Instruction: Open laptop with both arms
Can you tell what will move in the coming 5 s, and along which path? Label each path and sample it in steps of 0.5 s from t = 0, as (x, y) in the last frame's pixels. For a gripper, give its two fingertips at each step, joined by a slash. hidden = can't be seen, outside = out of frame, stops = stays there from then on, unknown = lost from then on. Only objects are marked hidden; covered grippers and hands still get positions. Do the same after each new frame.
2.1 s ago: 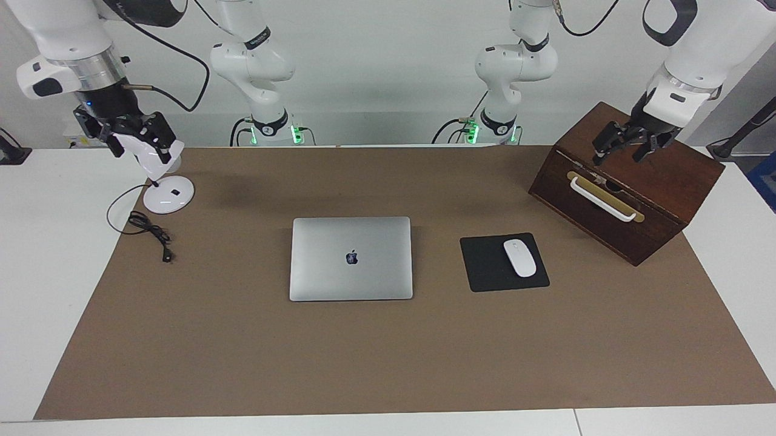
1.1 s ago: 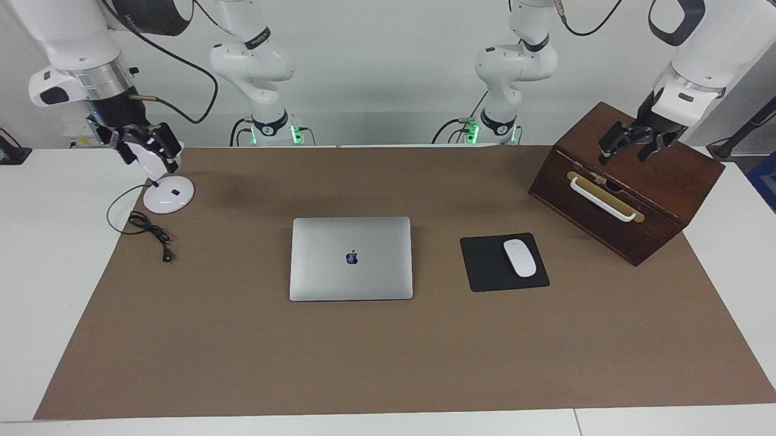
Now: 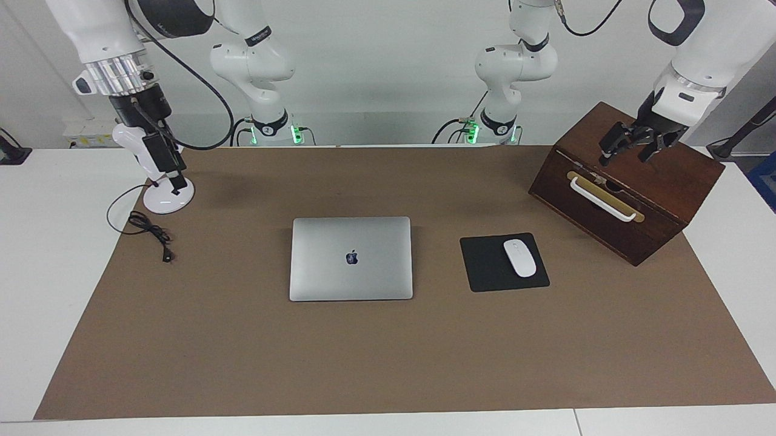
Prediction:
robot's left gripper: (606, 163)/(641, 159) (617, 166)/(624, 165) (625, 174)/(625, 174) (613, 192)/(613, 192) (590, 207)/(591, 207) (547, 211)/(547, 211) (498, 212)/(498, 212) (457, 210)/(457, 210) (428, 213)/(429, 213) (407, 203)/(407, 203) (396, 198)/(396, 199)
robot's right gripper: (183, 167)/(182, 183) (206, 161)/(198, 173) (226, 158)/(214, 167) (239, 163)/(229, 171) (256, 169)/(247, 177) (276, 167)/(265, 174) (304, 170)/(296, 176) (311, 177)/(305, 185) (328, 176)/(322, 185) (331, 183)/(323, 193) (337, 189)/(331, 201)

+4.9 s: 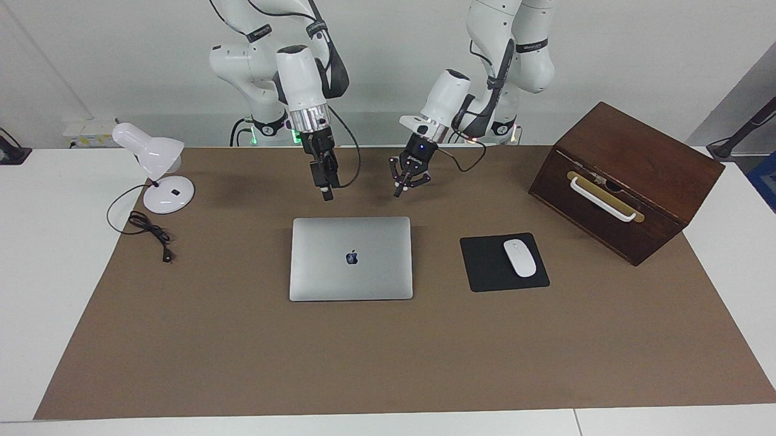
robot's left gripper: (396, 197)/(396, 197) (394, 207)/(394, 207) (395, 218)/(395, 219) (396, 226)/(396, 226) stops
robot's right gripper: (336, 189)/(329, 200) (341, 196)/(334, 208) (338, 209)/(329, 221) (335, 212)/(325, 226) (330, 217)/(319, 231) (330, 220)/(320, 233) (331, 221)/(321, 234) (326, 223)/(316, 235) (328, 223)/(318, 235) (325, 225)/(317, 236) (322, 226)/(314, 237)

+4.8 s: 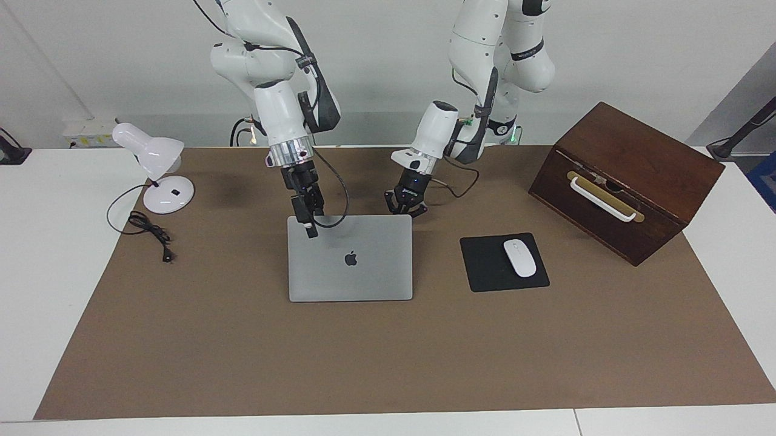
robot's right gripper: (322, 226)/(314, 237) (321, 227)/(313, 237) (321, 228)/(312, 237) (311, 230)/(301, 240) (298, 235)/(288, 245) (290, 241)/(277, 252) (283, 248)/(270, 260) (279, 249)/(265, 261) (254, 261)/(238, 273) (183, 275)/(181, 294) (83, 252)/(107, 274)

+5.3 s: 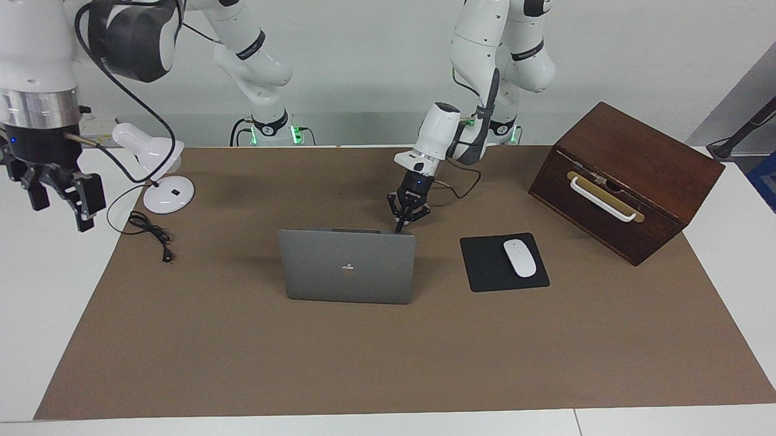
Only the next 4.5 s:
robot's left gripper: (397, 231)/(398, 231) (398, 228)/(398, 228) (396, 219)/(396, 219) (407, 207)/(407, 207) (445, 196)/(445, 196) (521, 174)/(522, 174) (594, 150)/(594, 150) (594, 141)/(618, 143) (597, 138)/(636, 139) (601, 151)/(640, 152)
robot's right gripper: (44, 209)/(85, 229) (95, 164)/(141, 171) (148, 167)/(191, 169) (171, 161)/(215, 161) (170, 164)/(213, 165) (178, 160)/(222, 158) (171, 164)/(217, 162) (160, 166)/(209, 162) stops

